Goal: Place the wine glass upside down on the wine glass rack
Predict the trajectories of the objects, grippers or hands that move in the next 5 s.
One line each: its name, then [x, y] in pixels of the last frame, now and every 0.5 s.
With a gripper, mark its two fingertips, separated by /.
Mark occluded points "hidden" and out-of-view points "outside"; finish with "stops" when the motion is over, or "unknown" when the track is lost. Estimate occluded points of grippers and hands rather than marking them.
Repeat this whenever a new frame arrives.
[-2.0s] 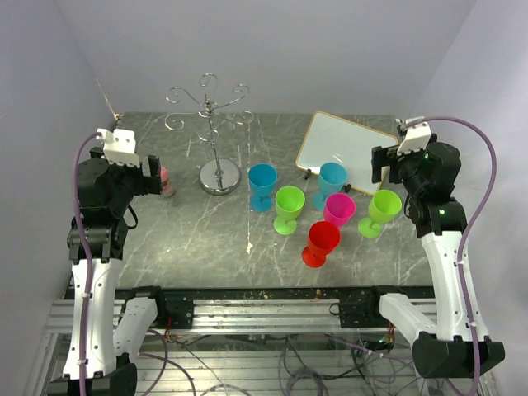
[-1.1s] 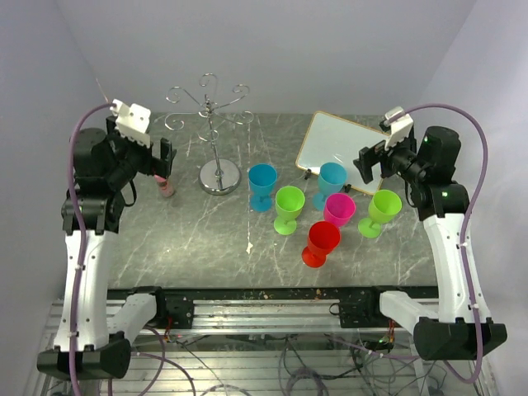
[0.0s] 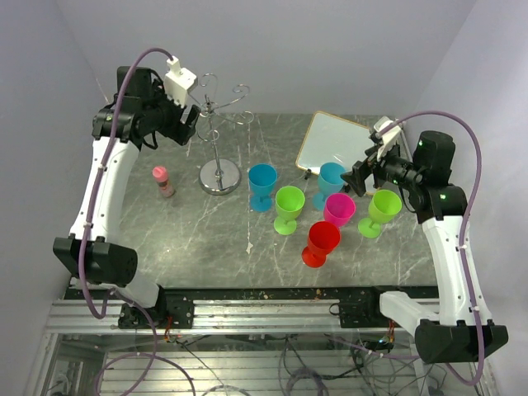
green plastic wine glass: [289, 209] [289, 209] [289, 209] [289, 209] [289, 209] [289, 209] [294, 201] [309, 175] [310, 114] [297, 95] [289, 95]
chrome wine glass rack: [214, 144] [214, 145] [213, 154] [211, 158] stops
robot's left gripper: [174, 115]/[196, 132] [176, 119]/[192, 130] [174, 131]/[190, 141] [170, 136]/[187, 146] [170, 135]/[190, 146] [169, 132]/[196, 148] [158, 129]/[187, 144] [148, 119]/[180, 130] [174, 93]/[202, 106] [225, 92]/[241, 98] [246, 101]/[251, 103]
robot's right gripper: [341, 175]/[364, 152] [341, 176]/[364, 153] [335, 176]/[357, 154] [307, 188]/[322, 165] [289, 194]/[300, 176] [291, 194]/[297, 183] [293, 194]/[293, 193] [319, 160]/[319, 159] [332, 92]/[333, 91] [320, 76]/[320, 75] [311, 78]/[312, 77]

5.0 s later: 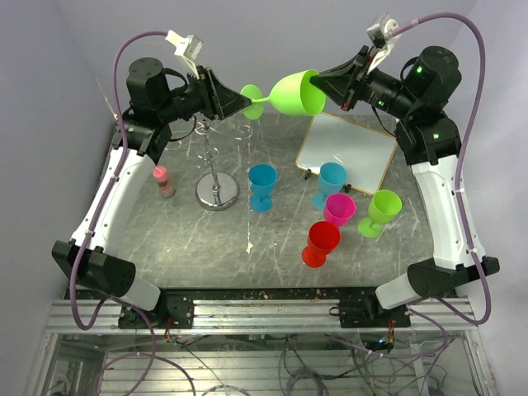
green plastic wine glass: [289, 95] [287, 96] [276, 98] [227, 87] [129, 87] [92, 114] [138, 139] [168, 142] [183, 138] [188, 135] [182, 133]
robot's left gripper: [246, 100]/[251, 102] [250, 104]/[250, 104] [245, 103]/[245, 103] [185, 82]/[185, 82] [75, 92]/[75, 92] [44, 112]/[44, 112] [106, 126]/[106, 126] [152, 121]/[152, 121] [171, 112]/[171, 112] [175, 110]/[175, 110] [169, 106]/[169, 106]
robot's right gripper: [311, 77]/[312, 76] [310, 77]/[311, 76] [305, 90]/[316, 76] [325, 98]/[353, 70] [316, 136]/[339, 110] [309, 169]/[329, 145] [310, 171]/[329, 147] stops

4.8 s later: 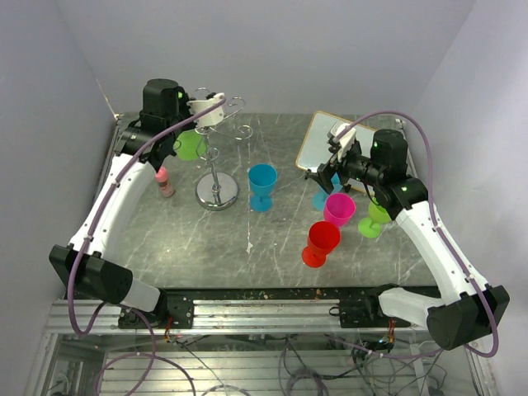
green plastic wine glass: [184, 133] [181, 134] [178, 136] [179, 138] [180, 138] [179, 137] [178, 139] [177, 138] [175, 135] stops
robot's left gripper: [172, 107]/[172, 107] [166, 105]/[166, 105] [164, 110]/[164, 110] [165, 114]/[165, 114] [167, 117]/[168, 119] [167, 117]/[169, 123] [165, 111]/[169, 124] [165, 110]/[170, 127] [166, 112]/[171, 130] [169, 106]/[177, 125] [149, 83]/[173, 104]

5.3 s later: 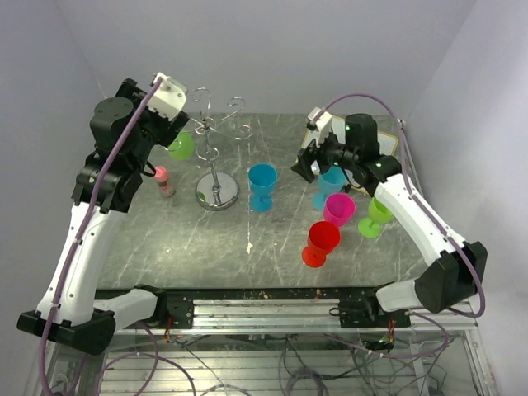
blue plastic wine glass: [262, 186] [262, 186] [263, 187] [267, 188] [276, 178] [316, 109] [320, 73] [312, 70] [307, 75] [304, 77] [295, 79]
robot's left gripper: [133, 94]/[167, 114] [120, 107]/[158, 123] [123, 109]/[160, 125] [124, 110]/[160, 126] [127, 111]/[164, 127] [159, 94]/[191, 114] [214, 73]/[239, 86] [259, 81]/[274, 84] [271, 84]/[276, 85] [272, 85]/[272, 85] [261, 80]/[261, 80]
robot's right gripper: [291, 168]/[308, 148] [272, 167]/[286, 156] [269, 175]/[278, 168] [273, 174]/[276, 171] [284, 162]/[284, 161] [338, 92]/[339, 92] [344, 57]/[345, 56] [332, 54]/[333, 53] [327, 60]/[328, 59] [327, 61]/[328, 60] [318, 76]/[333, 62]

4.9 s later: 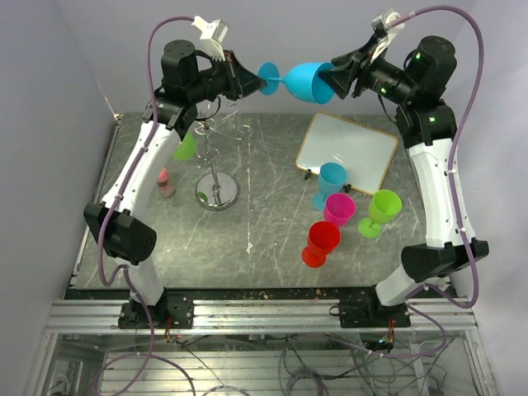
blue plastic wine glass: [301, 82] [247, 56] [193, 43] [143, 53] [138, 70] [161, 86] [182, 101] [191, 107] [193, 111] [195, 113] [197, 115]
robot's left gripper: [265, 83]/[265, 83] [216, 63]/[216, 63] [149, 44]/[149, 44] [101, 54]/[101, 54] [112, 61]/[112, 61] [142, 65]/[142, 65] [168, 77]/[168, 77] [180, 83]/[180, 83] [183, 88]/[183, 88] [186, 91]/[186, 91] [189, 93]/[189, 93]
robot's right gripper: [319, 72]/[330, 61] [320, 88]/[341, 65] [321, 109]/[344, 88] [322, 132]/[346, 113] [320, 144]/[342, 127] stops

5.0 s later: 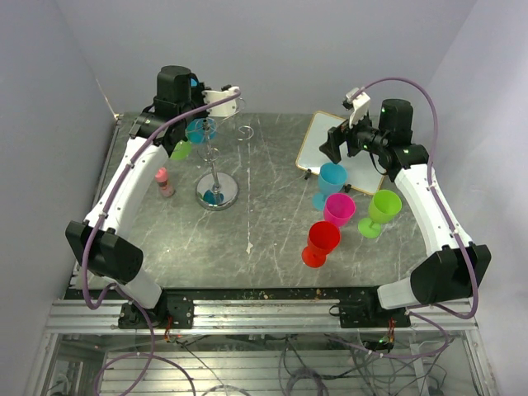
green plastic wine glass: [173, 134] [172, 134] [173, 133] [173, 133] [171, 133] hidden hidden [186, 128] stops
blue plastic wine glass: [197, 115] [196, 115] [198, 116] [199, 118] [198, 120] [199, 122] [203, 118] [216, 114] [227, 119] [227, 117] [229, 112]
robot's left gripper: [189, 93]/[189, 93] [189, 94]/[189, 94] [192, 95]/[192, 95] [193, 97]/[193, 97] [196, 99]/[196, 99] [197, 100]/[197, 100] [200, 96]/[200, 96] [206, 92]/[206, 92] [215, 98]/[215, 98] [219, 94]/[219, 94] [220, 87]/[220, 87]
robot's right gripper: [320, 148]/[341, 131] [320, 148]/[341, 130] [319, 148]/[340, 131] [319, 150]/[339, 133] [317, 151]/[337, 135] [316, 152]/[336, 136] [315, 154]/[334, 138] stops

